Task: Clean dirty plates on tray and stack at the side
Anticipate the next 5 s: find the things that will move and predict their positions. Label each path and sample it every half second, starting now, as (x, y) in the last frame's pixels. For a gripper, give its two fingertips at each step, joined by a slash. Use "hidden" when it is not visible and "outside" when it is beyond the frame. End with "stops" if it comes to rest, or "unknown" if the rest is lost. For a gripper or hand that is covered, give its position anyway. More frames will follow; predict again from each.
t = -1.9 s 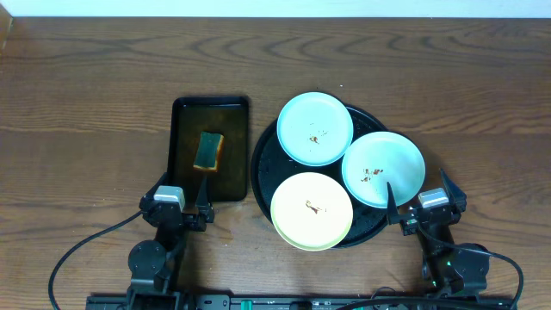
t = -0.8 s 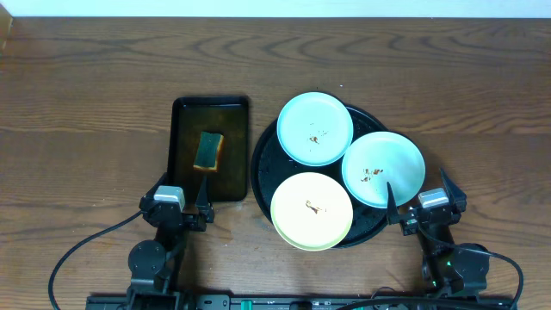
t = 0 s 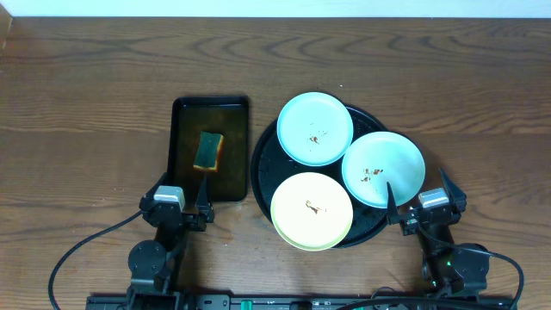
robot's left gripper: (167, 176)/(204, 179) (170, 183)/(205, 183) (167, 173)/(204, 172) (172, 167)/(208, 165) (175, 137)/(209, 134) (192, 153)/(219, 152) (198, 156)/(220, 156) (195, 146)/(217, 145) (200, 147)/(222, 147) (203, 152)/(220, 152) (210, 154)/(211, 154)
robot's right gripper: (390, 183)/(438, 171) (395, 184)/(443, 177) (399, 174)/(446, 174) (398, 165)/(441, 169) (408, 163)/(451, 171) stops

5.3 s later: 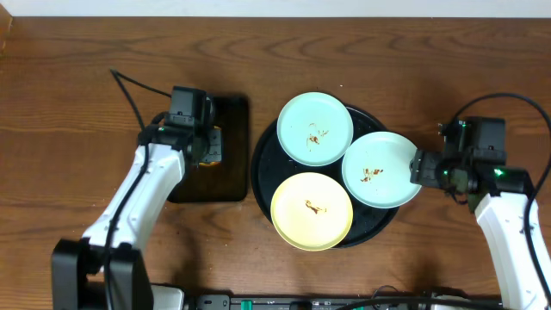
green and orange sponge: (209, 146) (209, 148) (206, 133) (203, 119) (201, 104) (211, 131) (233, 146) (306, 128) (371, 157) (362, 162) (353, 168)
robot's left gripper: (204, 147)/(206, 147) (203, 150)/(205, 150) (202, 150)/(205, 150) (201, 134)/(202, 134) (195, 110)/(196, 110) (208, 145)/(209, 145) (223, 141)/(224, 141) (313, 125)/(314, 125) (376, 158)/(377, 159) (372, 175)/(374, 175) (346, 166)/(348, 166)
robot's right gripper: (413, 164)/(443, 170) (409, 167)/(425, 171) (415, 173)/(416, 173) stops

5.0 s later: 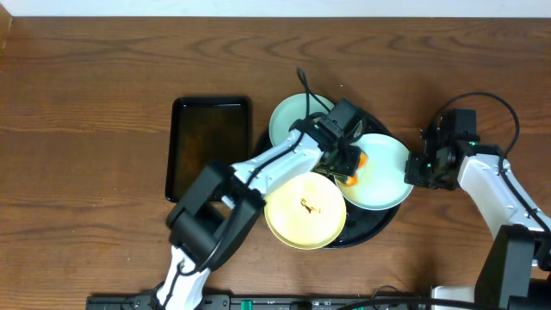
green and orange sponge: (353, 168) (317, 148) (291, 141) (286, 141) (286, 142) stops
light blue plate: (375, 171) (375, 171) (370, 170) (381, 158) (387, 148) (379, 145) (403, 133) (461, 145) (460, 149) (445, 156) (445, 156)
robot's left gripper: (346, 166)/(348, 166) (310, 147)/(313, 148) (276, 137)/(278, 138) (275, 138)/(277, 139) (275, 140)/(277, 140) stops
robot's right gripper: (413, 175)/(414, 175) (410, 171)/(417, 173) (406, 173)/(407, 174) (411, 170)/(411, 170) (440, 148)/(440, 148) (414, 138)/(414, 138) (441, 137)/(441, 137) (502, 162)/(502, 162) (493, 167)/(496, 170) (445, 160)/(453, 166) (353, 206)/(362, 207)

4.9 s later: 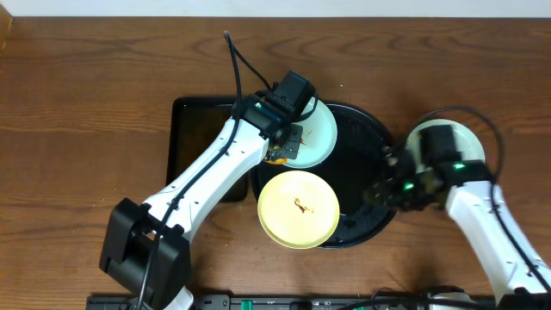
green and orange sponge: (283, 146) (283, 147) (285, 152) (305, 167) (331, 184) (342, 194) (343, 200) (325, 182) (296, 166) (275, 159) (263, 156)
yellow plate: (299, 209) (302, 212) (314, 206) (322, 203) (327, 200) (330, 199) (330, 199) (330, 199) (330, 199) (340, 190) (356, 174)
robot's left gripper: (272, 142)/(276, 143) (273, 144)/(277, 145) (274, 149)/(279, 150) (309, 170)/(312, 171) (334, 191)/(336, 192) (343, 193)/(345, 193) (342, 202)/(344, 202) (312, 176)/(314, 176) (294, 165)/(295, 165) (252, 153)/(253, 153) (251, 153)/(253, 153)
robot's right gripper: (364, 197)/(373, 198) (333, 229)/(342, 231) (350, 217)/(350, 217) (366, 204)/(366, 204) (367, 205)/(367, 205) (368, 205)/(368, 205) (368, 206)/(368, 206) (368, 206)/(368, 206) (368, 205)/(371, 206) (371, 201)/(371, 201) (397, 155)/(397, 155)

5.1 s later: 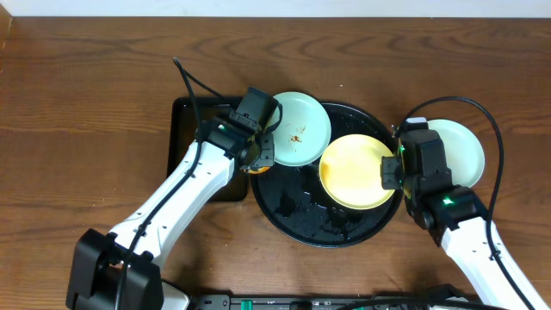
yellow plate: (359, 171) (359, 171) (358, 171) (353, 171) (349, 171) (357, 158) (365, 146) (396, 138) (440, 142) (450, 153) (445, 155)
robot's right gripper: (399, 154)/(399, 154) (395, 175)/(406, 176) (384, 195)/(393, 199) (383, 192)/(383, 192) (382, 189)/(382, 189) (402, 160)/(402, 160) (419, 125)/(419, 125) (417, 123)/(417, 123) (494, 141)/(494, 141) (476, 144)/(484, 148) (376, 132)/(387, 132)

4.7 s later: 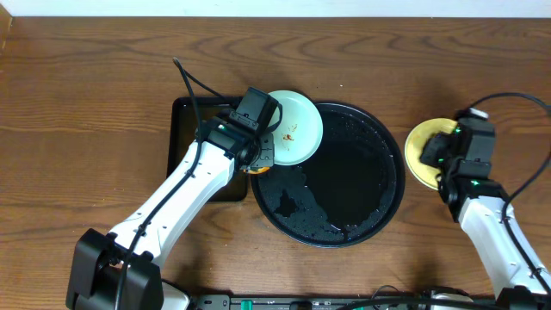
green and orange sponge: (261, 155) (261, 155) (261, 155) (276, 158) (302, 162) (328, 167) (327, 165) (312, 161) (276, 153) (230, 146) (219, 150)
light blue plate: (285, 127) (285, 127) (286, 131) (293, 139) (306, 152) (319, 165) stops
robot's left gripper: (251, 153)/(253, 153) (251, 153)/(253, 153) (251, 153)/(253, 153) (251, 153)/(253, 153) (282, 150)/(283, 150) (324, 168)/(326, 169) (335, 172)/(337, 172) (298, 161)/(299, 161) (264, 152)/(266, 152) (214, 142)/(216, 142) (211, 149)/(212, 149)
robot's right gripper: (434, 136)/(443, 139) (348, 108)/(362, 106) (314, 129)/(325, 128) (331, 146)/(331, 146) (356, 161)/(356, 161) (357, 163)/(357, 163) (357, 164)/(357, 164) (358, 166)/(358, 166) (354, 166)/(360, 167) (353, 169)/(354, 169) (353, 169)/(353, 169)

